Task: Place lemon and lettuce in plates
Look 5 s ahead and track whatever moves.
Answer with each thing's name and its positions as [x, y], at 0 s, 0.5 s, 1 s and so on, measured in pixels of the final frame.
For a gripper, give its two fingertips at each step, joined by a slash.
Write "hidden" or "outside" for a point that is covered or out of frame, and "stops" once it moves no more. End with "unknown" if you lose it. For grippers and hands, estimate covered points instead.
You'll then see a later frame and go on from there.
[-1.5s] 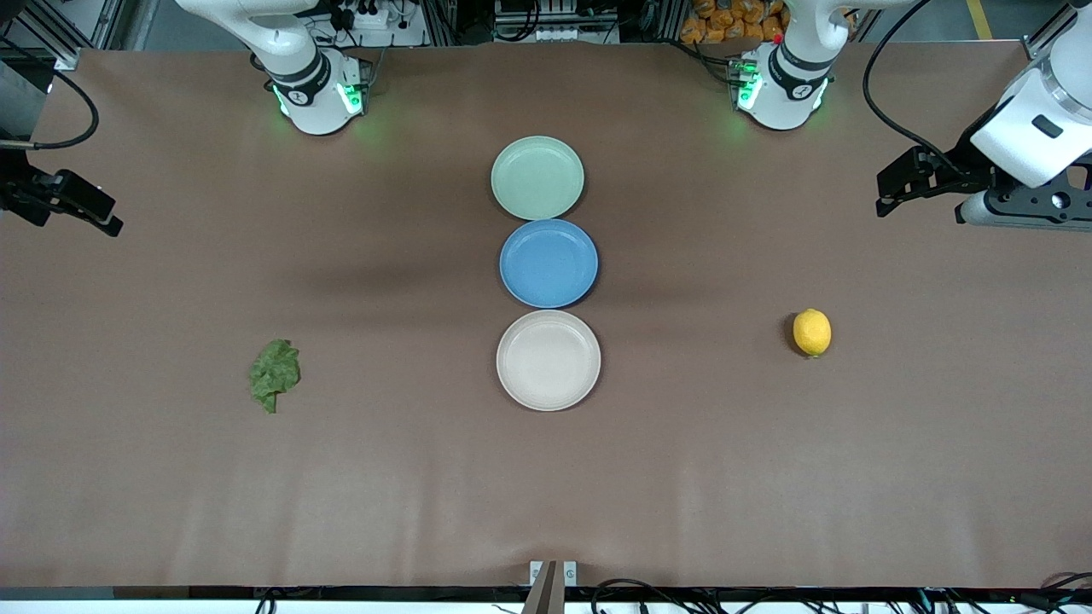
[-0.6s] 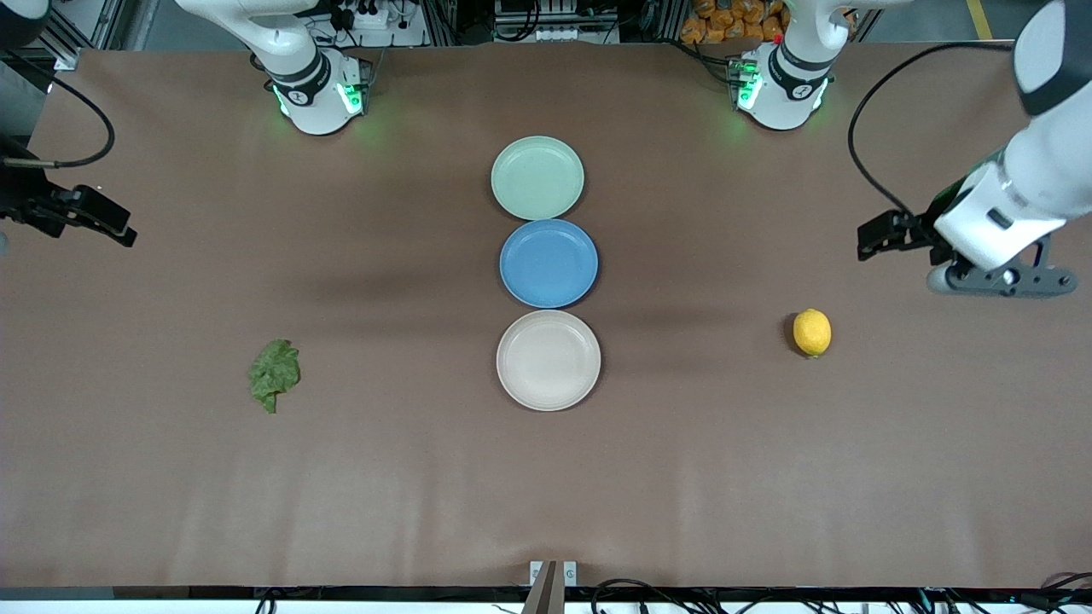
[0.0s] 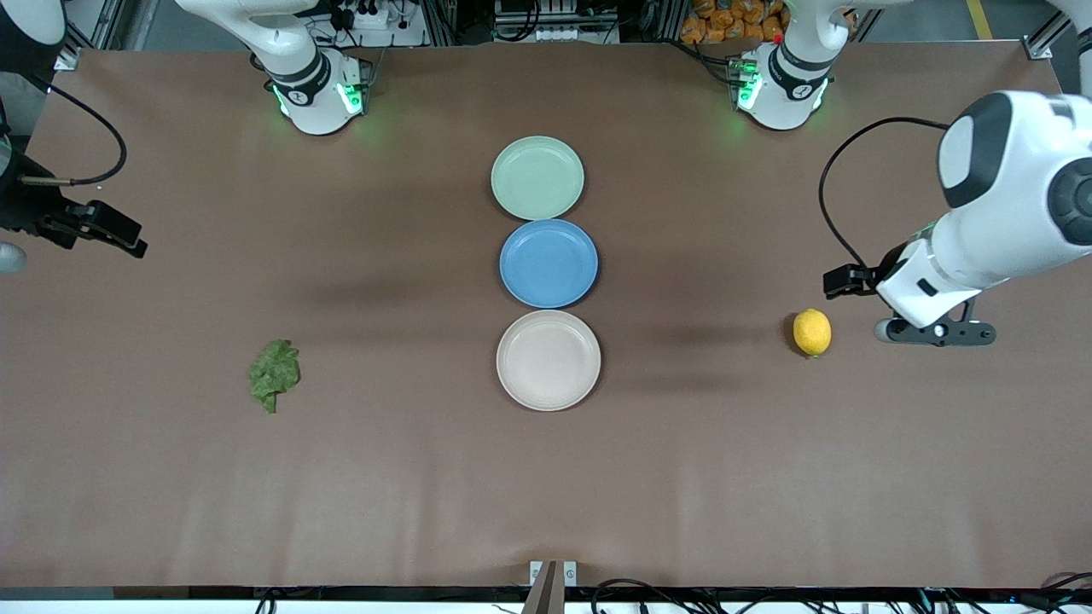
yellow lemon: [812, 333] [812, 333] [812, 333] [813, 332] [814, 331] [803, 345] [747, 349] [650, 344] [565, 346] [540, 368] [522, 376]
robot's left gripper: [830, 294]/[888, 295] [811, 302]/[864, 305] [796, 318]/[845, 323] [785, 327]/[831, 331] [791, 329]/[827, 332] [788, 340]/[821, 343] [730, 358]/[764, 356] [614, 341]/[647, 334] [541, 351]/[572, 345] [526, 355]/[564, 348] [528, 361]/[570, 353]
robot's right gripper: [78, 244]/[142, 252] [100, 261]/[161, 269] [117, 270]/[176, 277] [152, 287]/[206, 294] [179, 301]/[230, 307] [191, 304]/[240, 311] [195, 310]/[244, 316] [201, 316]/[249, 322] [217, 332]/[263, 338] [231, 351]/[276, 356] [242, 364]/[285, 368]

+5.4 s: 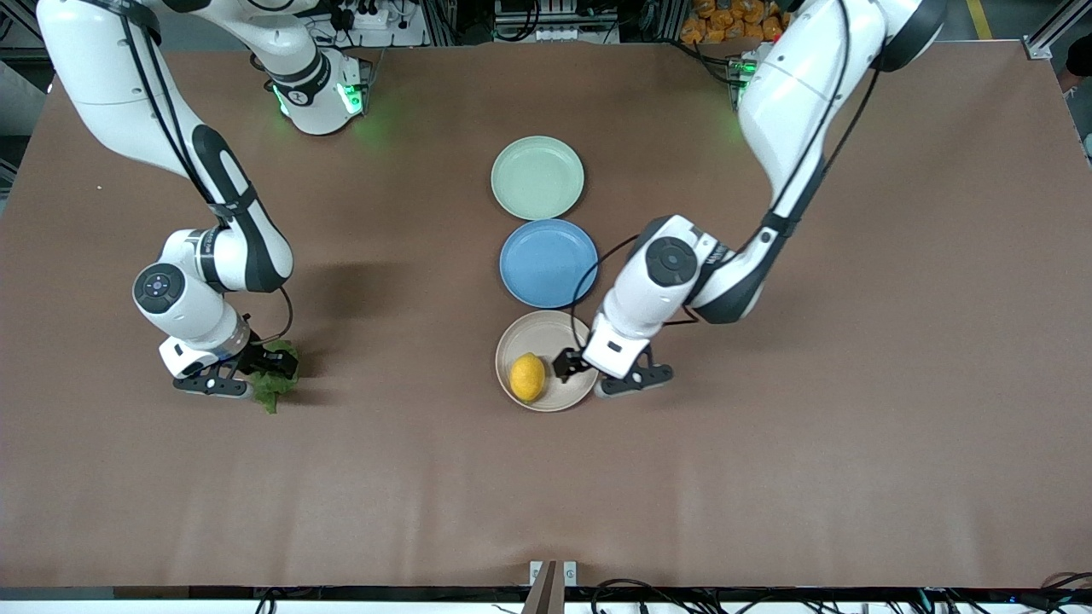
yellow lemon: [527, 377] [552, 377] stops
green lettuce leaf: [273, 372] [269, 377] [261, 375] [273, 359] [314, 338] [378, 307] [460, 262] [512, 213] [534, 179] [542, 174] [544, 174]
robot's left gripper: [563, 379]/[606, 368] [637, 381]/[684, 371] [709, 385]/[757, 373] [739, 379]/[790, 367] [778, 349]/[834, 344] [848, 292]/[908, 290] [876, 277]/[939, 273] [895, 242]/[967, 241] [896, 239]/[970, 239] stops
robot's right gripper: [248, 371]/[288, 375] [264, 378]/[277, 379] [263, 376]/[264, 377] [268, 360]/[270, 360] [306, 339]/[308, 339] [387, 309]/[389, 309] [469, 260]/[470, 261] [518, 204]/[519, 205] [539, 168]/[541, 168] [537, 168]/[542, 169] [519, 137]/[554, 146]

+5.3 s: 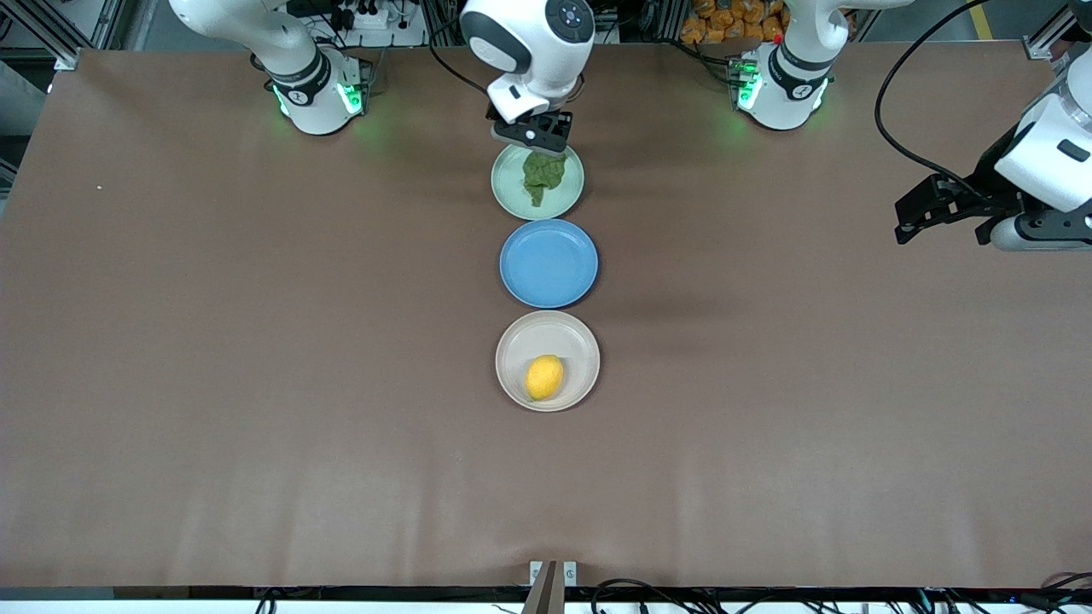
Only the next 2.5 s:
robot's right gripper: [501, 128]/[544, 140] [451, 135]/[504, 150] [309, 163]/[372, 175] [160, 192]/[227, 200] [67, 198]/[136, 207] [44, 197]/[118, 200]

